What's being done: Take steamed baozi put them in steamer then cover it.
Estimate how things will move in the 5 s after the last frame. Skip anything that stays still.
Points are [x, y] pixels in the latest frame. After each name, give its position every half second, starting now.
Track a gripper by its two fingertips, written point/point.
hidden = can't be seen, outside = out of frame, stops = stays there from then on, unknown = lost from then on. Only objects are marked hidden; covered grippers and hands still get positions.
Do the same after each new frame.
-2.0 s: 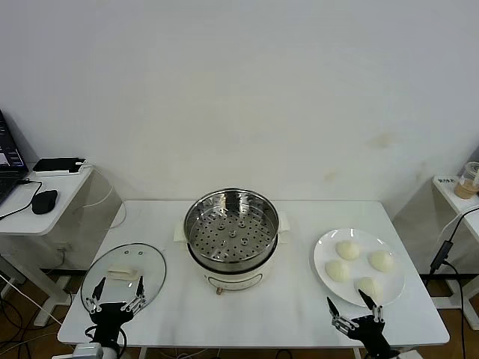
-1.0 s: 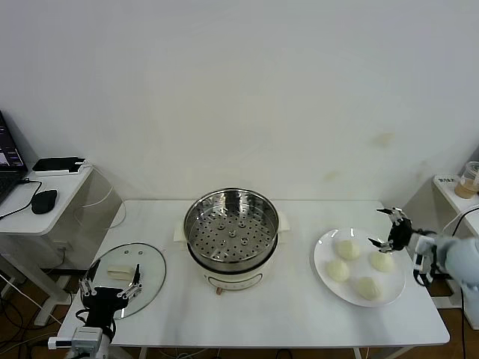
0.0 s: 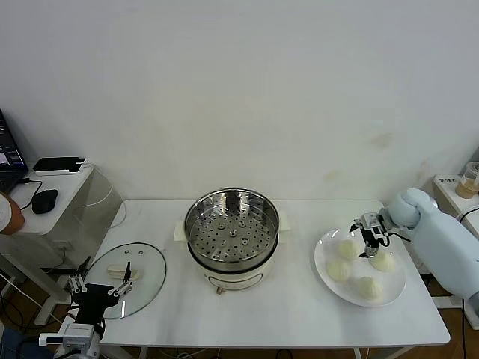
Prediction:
white baozi: [348, 250] [348, 250] [348, 250] [347, 250] [352, 229] [318, 193] [261, 191] [237, 201] [231, 207] stops
robot's left gripper: [88, 242]/[128, 247] [90, 243]/[129, 248] [89, 243]/[129, 248] [90, 242]/[130, 246] [95, 242]/[134, 247] [91, 241]/[130, 246] [83, 240]/[123, 244] [81, 240]/[121, 243] [77, 240]/[118, 243] [77, 240]/[119, 242] [78, 233]/[120, 236]
robot's right gripper: [348, 226]/[357, 250] [345, 227]/[354, 251] [346, 233]/[353, 252] [348, 233]/[353, 247] [347, 204]/[353, 219] [295, 168]/[302, 184] [238, 182]/[249, 195] [221, 194]/[235, 203] [219, 200]/[234, 206] [215, 194]/[239, 206] [246, 173]/[265, 195]

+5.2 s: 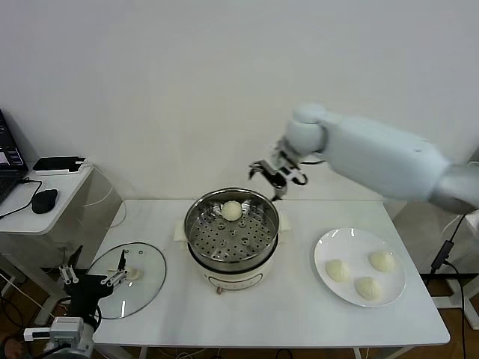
white baozi: [338, 270] [338, 270] [338, 270] [338, 270] [337, 270] [337, 263] [334, 234] [281, 204] [237, 205] [220, 218] [209, 227]
robot's right gripper: [272, 176]/[289, 200] [326, 214]/[338, 242] [340, 240]/[351, 267] [336, 248]/[347, 274] [331, 252]/[340, 273] [336, 248]/[343, 266] [325, 206]/[331, 225] [256, 182]/[262, 202] [211, 200]/[215, 219] [203, 210]/[206, 228] [206, 201]/[212, 227]

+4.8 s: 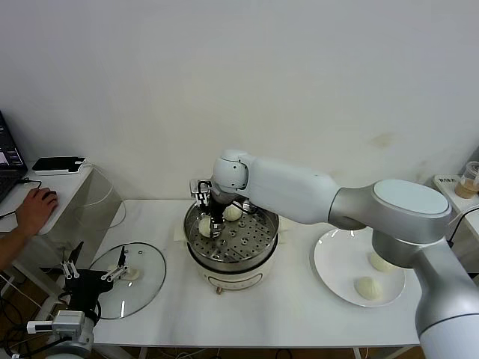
white baozi: [368, 288] [368, 288] [368, 288] [368, 288] [368, 288] [368, 288] [369, 286] [366, 263] [340, 233] [282, 199] [246, 222]
robot's left gripper: [81, 227]/[122, 231] [81, 225]/[122, 230] [88, 225]/[128, 231] [87, 229]/[128, 235] [89, 232]/[129, 238] [88, 233]/[128, 238] [87, 232]/[127, 238] [84, 230]/[125, 236] [83, 228]/[124, 234] [76, 229]/[118, 234] [66, 229]/[110, 233]
robot's right gripper: [204, 206]/[208, 231] [233, 190]/[242, 216] [313, 203]/[327, 230] [362, 248]/[377, 277] [375, 266]/[390, 295] [368, 265]/[382, 293] [367, 268]/[376, 289] [368, 252]/[377, 272] [337, 197]/[345, 217] [261, 185]/[271, 205] [224, 213]/[240, 229]

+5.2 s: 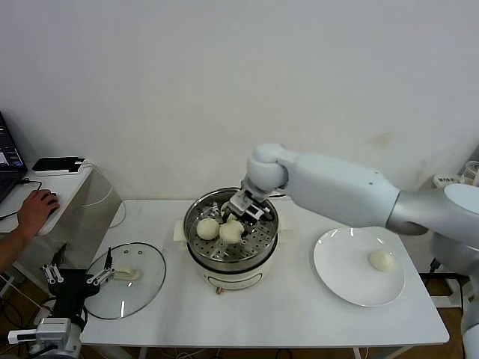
white baozi: [231, 232] [228, 247] stops
white baozi: [382, 261] [382, 261] [382, 261] [382, 261] [382, 261] [382, 261] [382, 261] [382, 261] [384, 259] [375, 239] [342, 216]
robot's left gripper: [64, 229]/[108, 232] [62, 229]/[106, 232] [65, 227]/[109, 231] [73, 223]/[116, 228] [86, 226]/[126, 232] [87, 229]/[127, 235] [85, 231]/[125, 237] [85, 232]/[125, 238] [85, 232]/[126, 237] stops
robot's right gripper: [220, 221]/[237, 235] [215, 236]/[235, 248] [219, 215]/[245, 231] [282, 182]/[299, 206] [359, 208]/[371, 235] [386, 225]/[396, 251] [379, 234]/[388, 259] [379, 240]/[388, 265] [382, 244]/[387, 260] [379, 223]/[386, 240] [314, 179]/[319, 198]

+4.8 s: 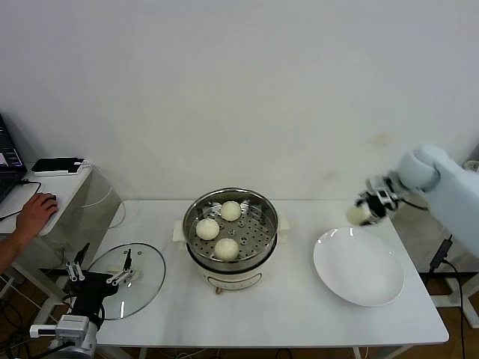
white baozi: [358, 215] [319, 218] [280, 221] [250, 224] [252, 226] stops
robot's left gripper: [88, 228]/[128, 234] [87, 230]/[127, 235] [82, 228]/[123, 232] [80, 227]/[121, 231] [79, 227]/[121, 231] [84, 226]/[125, 230] [87, 228]/[128, 232] [98, 230]/[136, 236] [111, 232]/[136, 249] [125, 240]/[128, 259] [121, 242]/[119, 262]
robot's right gripper: [346, 194]/[352, 212] [268, 178]/[272, 198] [244, 200]/[247, 218] [248, 211]/[250, 229] [250, 204]/[253, 230] [254, 194]/[257, 223] [261, 171]/[250, 202] [329, 183]/[301, 200] [376, 233]/[343, 238] [390, 247]/[354, 249] [392, 253]/[356, 255]

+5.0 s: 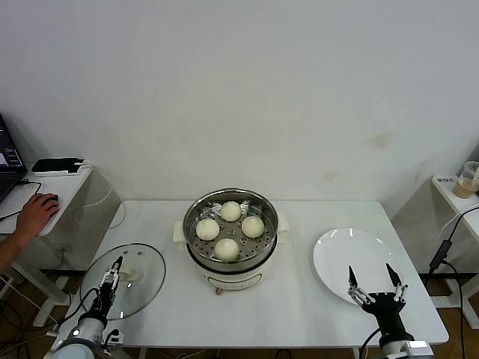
glass lid with cream handle: [123, 280] [123, 280] [123, 280] [122, 279] [121, 278] [117, 273] [108, 260] [115, 236] [159, 223] [193, 220] [213, 223]
robot's left gripper: [121, 242]/[119, 262] [118, 237]/[115, 256] [121, 232]/[118, 250] [123, 237]/[122, 245] [125, 238]/[125, 240] [118, 232]/[119, 234] [102, 219]/[103, 220] [102, 191]/[104, 193] [147, 179]/[149, 181] [188, 175]/[189, 177] [208, 176]/[209, 178]
robot's right gripper: [392, 253]/[356, 255] [392, 255]/[355, 257] [392, 257]/[355, 258] [389, 255]/[353, 258] [389, 255]/[353, 258] [387, 254]/[350, 257] [382, 253]/[345, 259] [379, 253]/[343, 259] [370, 252]/[335, 259] [361, 252]/[327, 259] [350, 253]/[317, 262]

